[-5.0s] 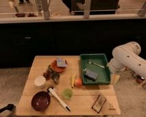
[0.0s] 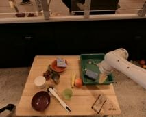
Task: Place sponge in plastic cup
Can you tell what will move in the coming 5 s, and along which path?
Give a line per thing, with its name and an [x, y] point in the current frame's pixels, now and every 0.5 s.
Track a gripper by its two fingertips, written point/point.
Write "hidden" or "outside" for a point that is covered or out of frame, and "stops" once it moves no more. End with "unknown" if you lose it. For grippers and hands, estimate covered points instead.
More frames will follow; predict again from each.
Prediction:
blue sponge: [91, 75] [91, 75] [91, 75] [91, 75] [91, 75] [91, 74] [91, 74] [91, 73] [90, 73] [90, 72] [90, 71]
robot's right gripper: [100, 82]/[98, 67] [100, 81]/[98, 67] [99, 82]/[97, 67] [98, 80]/[98, 67] [96, 79]/[97, 66] [94, 80]/[96, 68] [92, 82]/[95, 70] [90, 82]/[93, 70] [91, 80]/[93, 72] [90, 78]/[92, 72] [91, 73]/[92, 71]

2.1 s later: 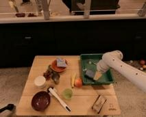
blue sponge: [91, 75] [91, 74] [91, 74] [91, 73] [90, 73] [90, 72] [89, 71] [87, 71] [85, 71] [83, 71] [80, 70]
robot's right gripper: [95, 79]/[97, 66] [93, 80]/[96, 68] [91, 82]/[94, 70] [90, 81]/[93, 70] [91, 80]/[93, 72] [91, 76]/[92, 72] [91, 73]/[91, 71] [91, 71]/[91, 69] [90, 70]/[90, 68] [87, 70]/[87, 68] [84, 69]/[84, 68]

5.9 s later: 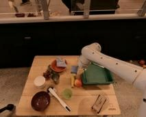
blue sponge: [76, 70] [73, 71] [70, 71] [69, 74] [71, 79] [70, 81] [68, 85] [68, 88] [67, 91] [67, 92] [67, 93]
robot's right gripper: [78, 71]/[78, 70] [75, 72]/[75, 71] [72, 73]/[72, 72] [71, 75]/[71, 74] [73, 80]/[73, 79] [72, 82]/[71, 81] [71, 85]/[70, 85] [70, 88]/[69, 87] [70, 91]/[68, 90] [69, 92]/[68, 92] [70, 94]/[67, 92]

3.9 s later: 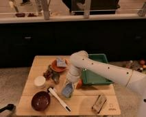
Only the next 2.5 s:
blue sponge: [68, 90] [67, 92] [67, 93] stops
robot's right gripper: [70, 90]/[69, 89] [69, 92]/[68, 92] [69, 93]/[68, 92] [74, 95]/[63, 91] [77, 95]/[61, 89] [76, 95]/[60, 89]

